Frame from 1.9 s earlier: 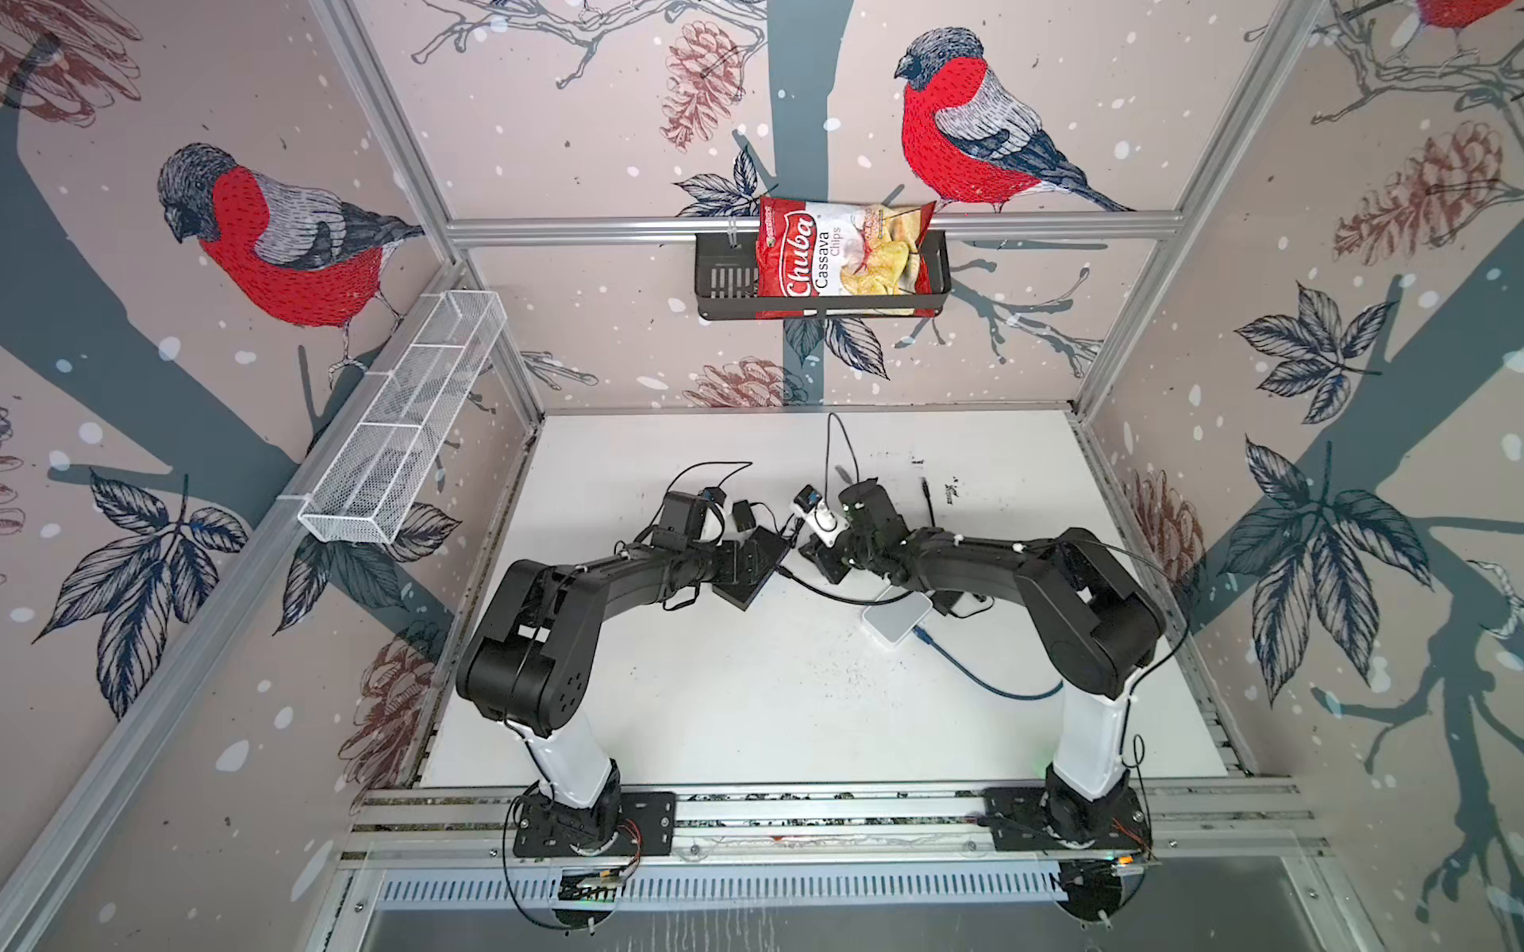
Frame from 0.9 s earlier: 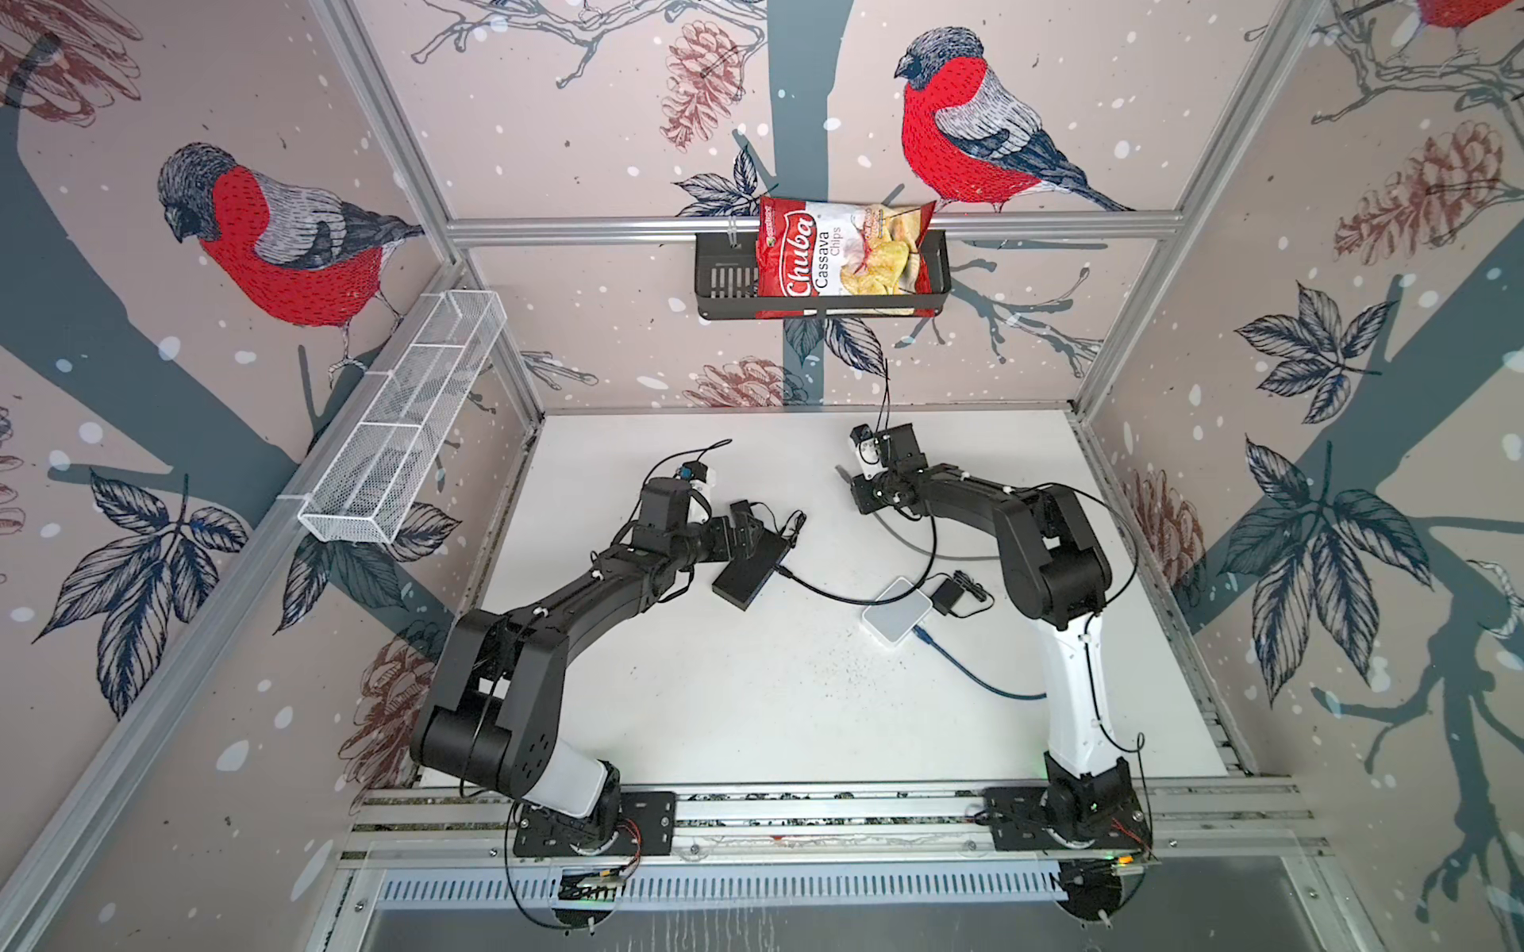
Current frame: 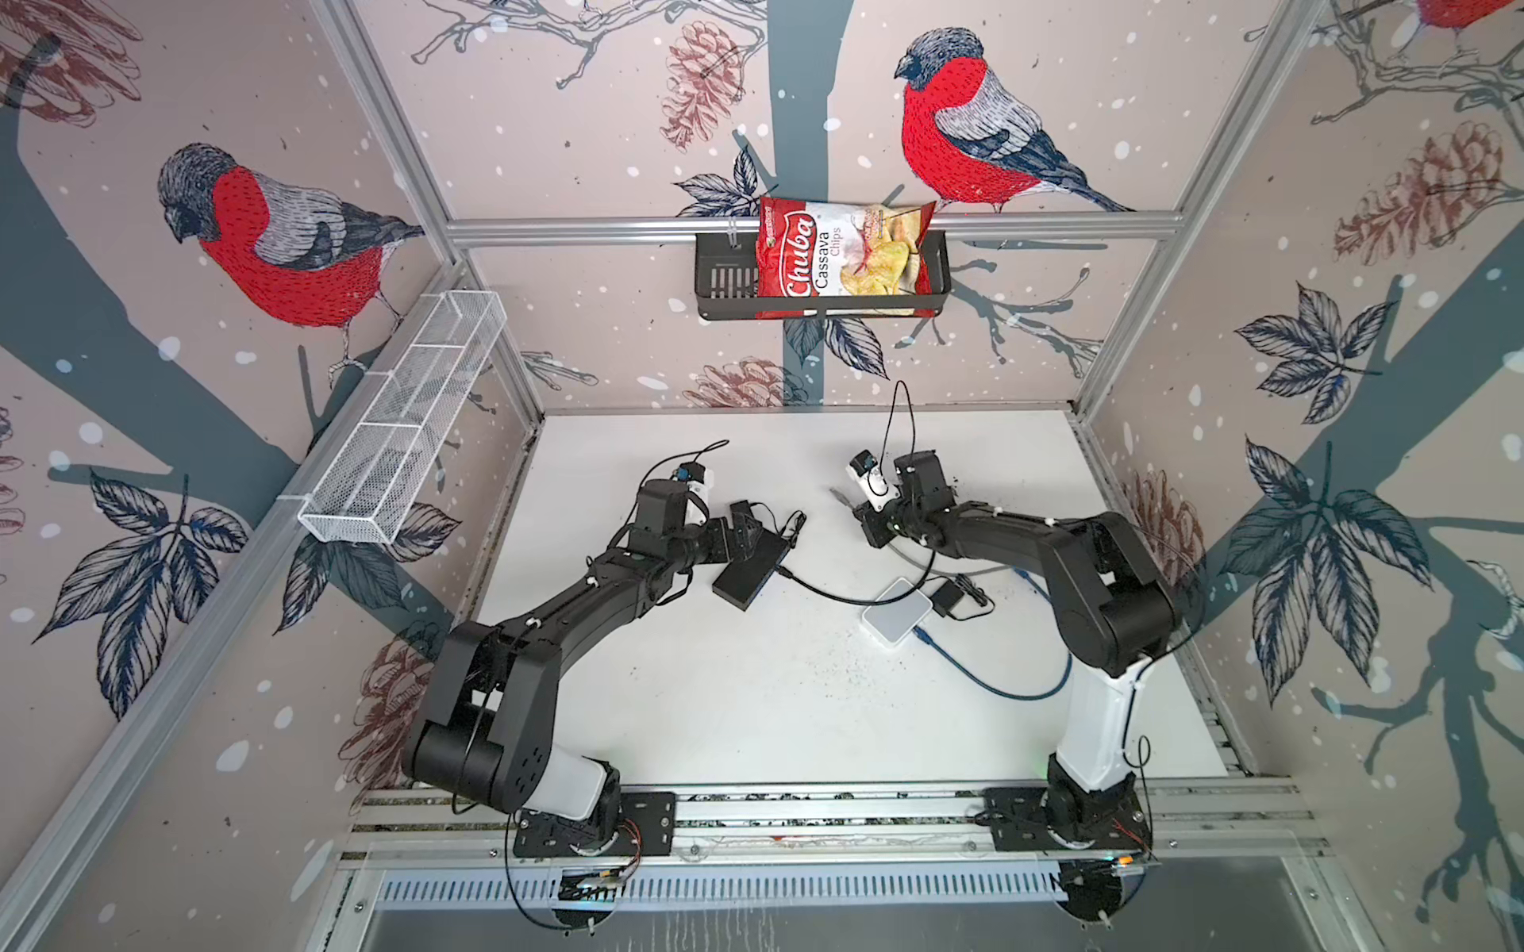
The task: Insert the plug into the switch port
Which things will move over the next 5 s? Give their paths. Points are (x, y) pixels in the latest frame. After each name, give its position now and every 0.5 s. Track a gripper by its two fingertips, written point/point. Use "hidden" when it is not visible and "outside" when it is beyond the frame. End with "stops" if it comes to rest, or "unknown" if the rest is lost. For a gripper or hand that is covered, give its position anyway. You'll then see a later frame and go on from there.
grey ethernet cable: (922, 547) (915, 556) (898, 561) (893, 562) (893, 562) (890, 562) (888, 562) (889, 564) (890, 578) stops
robot's left gripper: (715, 529)/(759, 525) (730, 542)/(772, 538) (744, 551)/(776, 545) (761, 558)/(778, 553) (769, 555)/(777, 553) (773, 556)/(779, 554) (773, 555)/(780, 554) (755, 559)/(788, 548) (710, 553)/(745, 541) stops
robot's right gripper: (855, 513)/(856, 512) (825, 547)/(826, 545) (803, 580)/(803, 578) (796, 581)/(796, 579) (794, 580)/(795, 577) (787, 581)/(791, 571) (781, 576)/(786, 566) (782, 577)/(785, 573) (789, 607)/(792, 603) (777, 610)/(780, 606) (773, 604)/(776, 600)

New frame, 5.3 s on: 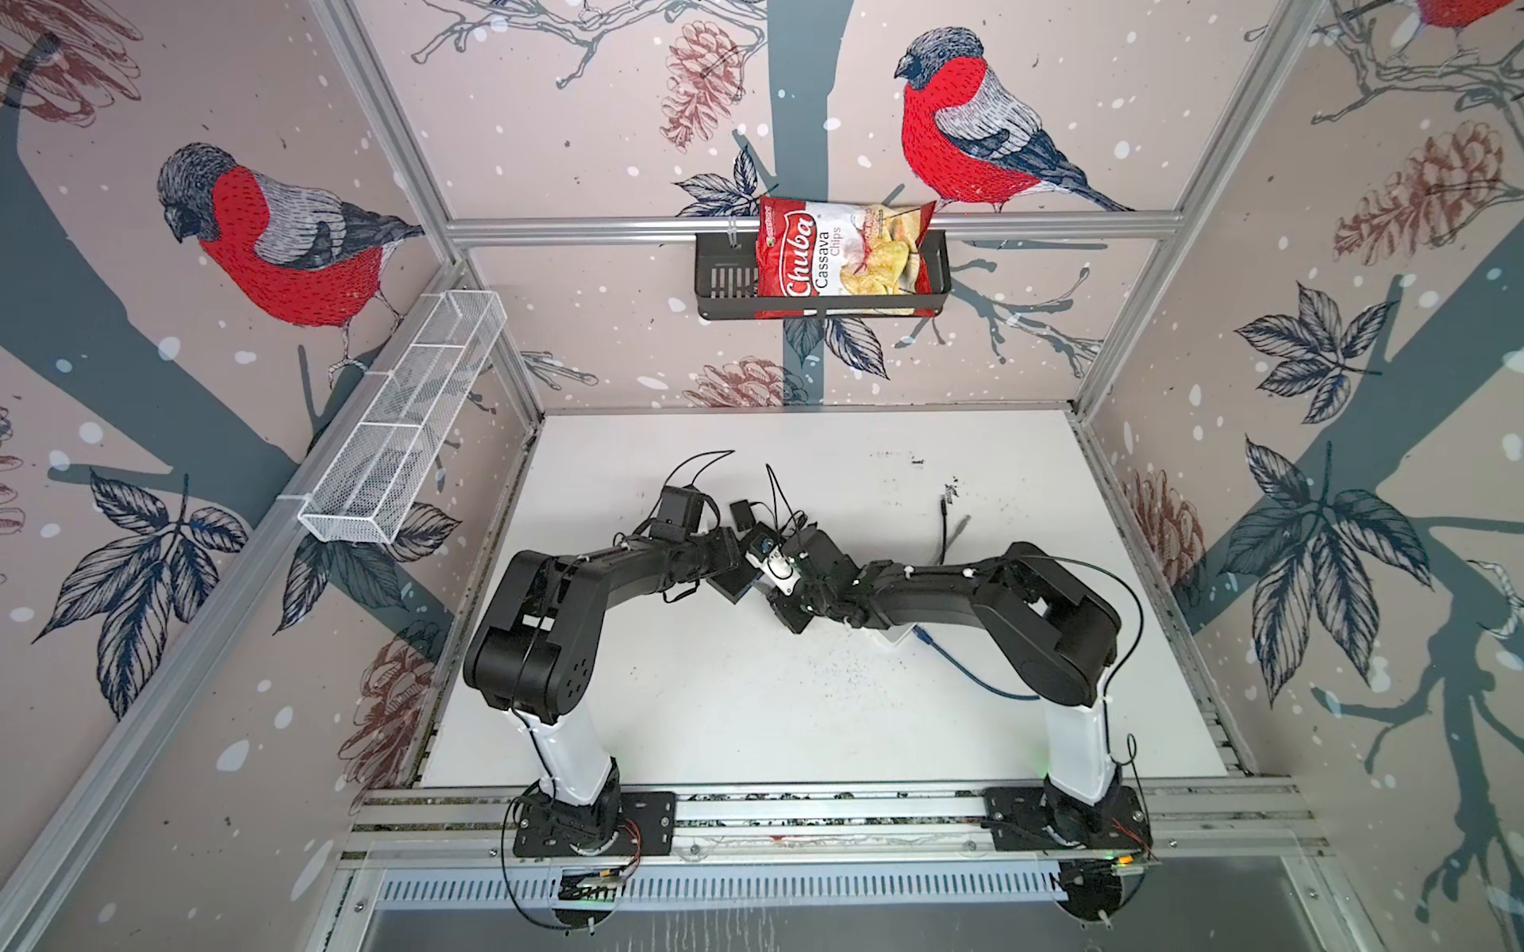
robot's left gripper: (714, 559)/(741, 550) (719, 559)/(743, 551) (721, 560)/(745, 552) (723, 559)/(746, 551) (736, 553)/(758, 550) (741, 552)/(764, 551) (744, 547)/(767, 547) (745, 545)/(768, 545) (752, 542)/(776, 543) (745, 549)/(775, 548) (725, 549)/(764, 543)
robot's right gripper: (771, 599)/(774, 595) (773, 593)/(776, 590) (774, 589)/(777, 586) (770, 592)/(773, 588) (778, 584)/(781, 580) (778, 581)/(781, 577) (777, 574)/(780, 571) (777, 572)/(780, 568) (772, 568)/(778, 560) (773, 570)/(782, 558) (770, 561)/(799, 523)

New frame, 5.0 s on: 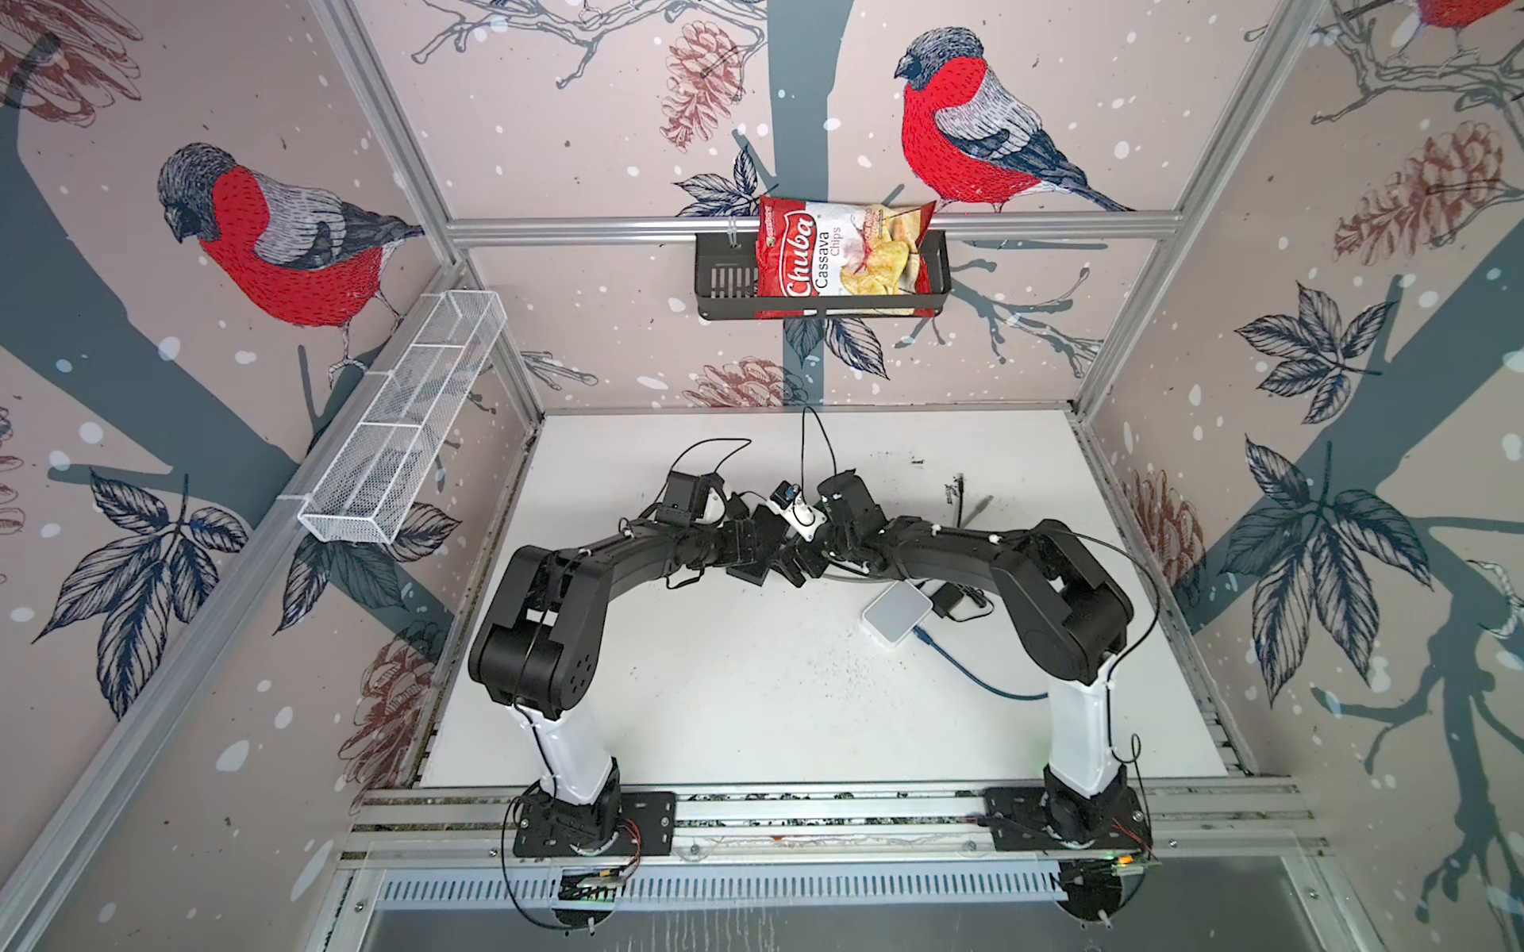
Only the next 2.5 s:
robot's left gripper: (726, 549)/(764, 544) (700, 524)/(747, 517) (589, 539)/(644, 520) (580, 563)/(634, 547) (579, 560)/(636, 550) (574, 542)/(632, 531)
robot's right gripper: (769, 562)/(798, 523) (825, 523)/(864, 492) (954, 518)/(1009, 510) (997, 537)/(1054, 540) (987, 544)/(1043, 542) (1008, 524)/(1065, 533)

